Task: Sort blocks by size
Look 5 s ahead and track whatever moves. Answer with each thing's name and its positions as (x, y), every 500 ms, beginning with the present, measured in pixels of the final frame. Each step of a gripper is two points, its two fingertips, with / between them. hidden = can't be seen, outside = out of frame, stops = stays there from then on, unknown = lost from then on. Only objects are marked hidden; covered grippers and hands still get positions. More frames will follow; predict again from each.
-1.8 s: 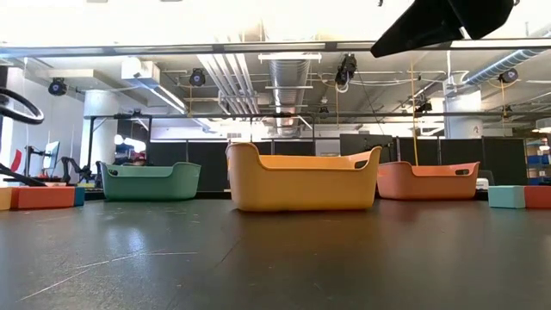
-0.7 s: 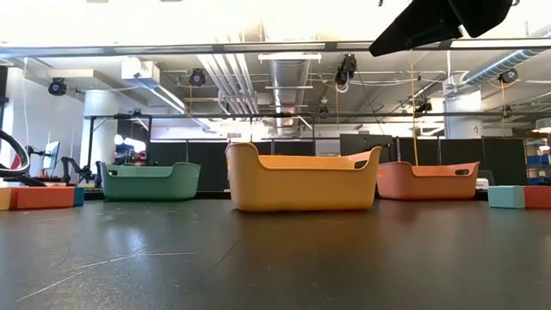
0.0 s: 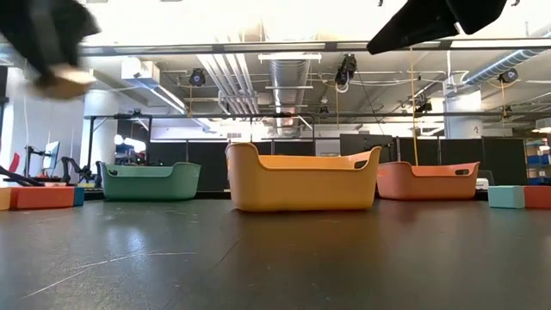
yellow block: (63, 84) (261, 96) (282, 135) (295, 158) hidden hidden hidden hidden hidden hidden hidden
left gripper: (50, 81)/(76, 74) (265, 101)/(272, 95) (288, 139)/(291, 133) (299, 169)/(301, 163) (293, 186)/(295, 179) (275, 184)/(277, 175) (260, 82)/(270, 92) (224, 3)/(251, 27) (119, 14)/(194, 34) (110, 11)/(186, 35) (106, 21)/(182, 44)
right gripper: (368, 50)/(375, 46) (374, 45)/(380, 41) (377, 51)/(386, 38) (379, 55)/(389, 37) (380, 58)/(390, 40) (380, 59)/(390, 41) outside outside outside outside outside

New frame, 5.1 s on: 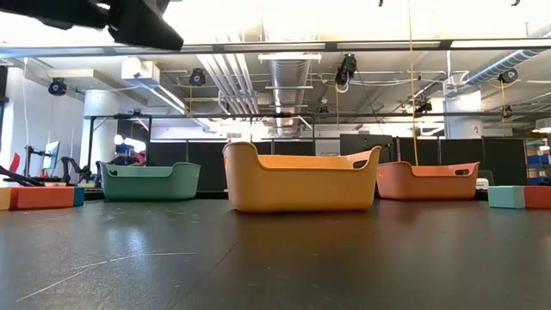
small teal block: hidden (471, 95) (415, 141) hidden hidden hidden hidden hidden hidden hidden hidden
small teal block: (506, 196) (506, 196) (506, 196) (506, 196) (506, 196) (506, 196) (506, 196) (494, 190) (478, 183) (413, 127) (427, 164)
left gripper: (105, 23)/(181, 46) (130, 46)/(181, 56) (123, 63)/(172, 74) (121, 69)/(174, 74) (121, 70)/(173, 75) (130, 55)/(178, 64) stops
right gripper: outside (464, 98)/(480, 103) (406, 148)/(420, 147) (414, 179)/(424, 179) (398, 165)/(422, 163) (438, 150)/(464, 148) (484, 186)/(509, 183) (485, 194)/(507, 189) (475, 192)/(492, 185) (404, 133)/(419, 129) (419, 171)/(435, 168)

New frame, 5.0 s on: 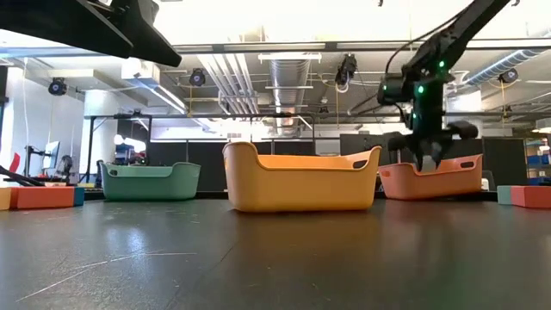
small teal block: (511, 195) (511, 195) (511, 195) (511, 195) (511, 195) (511, 195) (511, 195) (500, 195) (444, 155) (416, 156) (418, 174)
left gripper: (130, 53)/(178, 63) (132, 53)/(179, 62) (134, 50)/(180, 60) (135, 48)/(181, 58) (134, 46)/(181, 58) (129, 56)/(176, 68) (115, 96)/(159, 97) (127, 105)/(163, 99) (138, 96)/(171, 91) (152, 118)/(199, 115) (202, 132)/(223, 127)
right gripper: (419, 171)/(435, 168) (418, 183)/(439, 182) (396, 162)/(419, 160) (380, 146)/(405, 146) (421, 157)/(446, 153) (469, 184)/(508, 178) (484, 202)/(527, 198) (485, 206)/(514, 201) (433, 163)/(454, 158) (407, 164)/(424, 161) (412, 178)/(425, 177)

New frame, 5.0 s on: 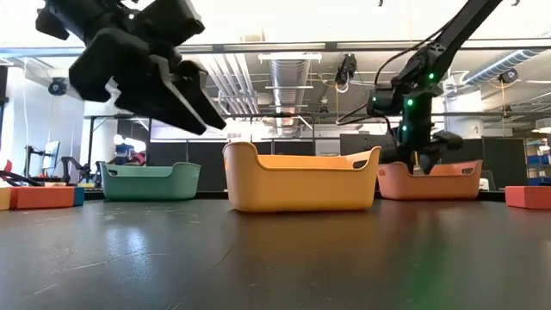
long red block: (531, 197) (531, 197) (531, 197) (531, 197) (531, 197) (531, 197) (486, 164) (429, 123) (373, 81) (309, 49) (267, 20)
left gripper: (202, 132)/(223, 127) (182, 132)/(212, 130) (159, 78)/(204, 94) (121, 13)/(171, 35) (110, 0)/(162, 24) (108, 0)/(159, 27) (123, 0)/(168, 20) (141, 0)/(180, 11) (160, 0)/(191, 2) (207, 0)/(222, 3) (245, 0)/(251, 6)
right gripper: (412, 178)/(425, 177) (404, 175)/(422, 174) (386, 152)/(408, 151) (395, 139)/(421, 138) (443, 160)/(475, 159) (500, 190)/(537, 186) (468, 164)/(500, 159) (415, 125)/(438, 120) (361, 85)/(376, 80) (294, 50)/(306, 53) (249, 14)/(261, 25)

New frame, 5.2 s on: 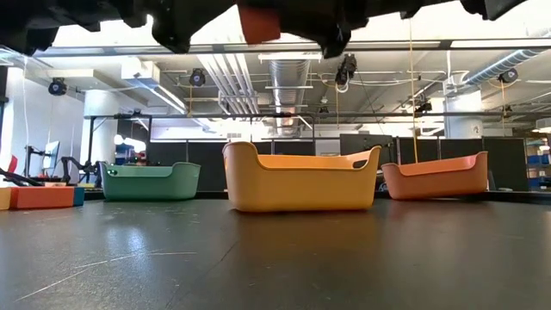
long red block: (257, 9) (254, 6) (253, 3) (251, 1) (211, 54) (172, 108) hidden hidden hidden hidden hidden
left gripper: (257, 0)/(261, 7) (259, 0)/(262, 5) (260, 0)/(262, 2) (252, 0)/(254, 0) (210, 52)/(216, 50) (168, 118)/(179, 114) (158, 154)/(171, 151) (150, 177)/(164, 175) (147, 146)/(161, 144) (144, 116)/(158, 114) (109, 134)/(116, 130)
right gripper: (238, 0)/(250, 13) (237, 0)/(248, 10) (235, 0)/(247, 8) (235, 0)/(246, 12) (236, 1)/(248, 28) (240, 10)/(252, 48) (245, 32)/(257, 65) (249, 50)/(261, 80) stops

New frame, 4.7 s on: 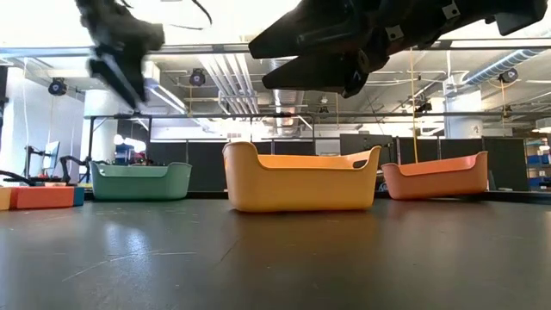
long red block: (45, 197) (45, 197) (45, 197) (52, 198) (67, 198) (72, 197) (75, 197) (93, 184) (144, 130) (143, 147) (142, 169)
left gripper: (136, 108)/(145, 101) (90, 152)/(97, 149) (55, 185)/(62, 184) (52, 192)/(59, 191) (61, 190)/(66, 189) (61, 196)/(63, 193) (71, 204)/(66, 197) (90, 196)/(84, 189) (145, 138)/(136, 134) (146, 153)/(135, 149) (143, 179)/(130, 175)
right gripper: (250, 51)/(263, 83) (246, 48)/(260, 80) (247, 54)/(262, 84) (252, 67)/(266, 94) (254, 72)/(268, 98) (256, 76)/(269, 101) (256, 76)/(269, 101) (257, 77)/(270, 102) (258, 80)/(271, 103) (263, 101)/(274, 118) (263, 119)/(275, 133)

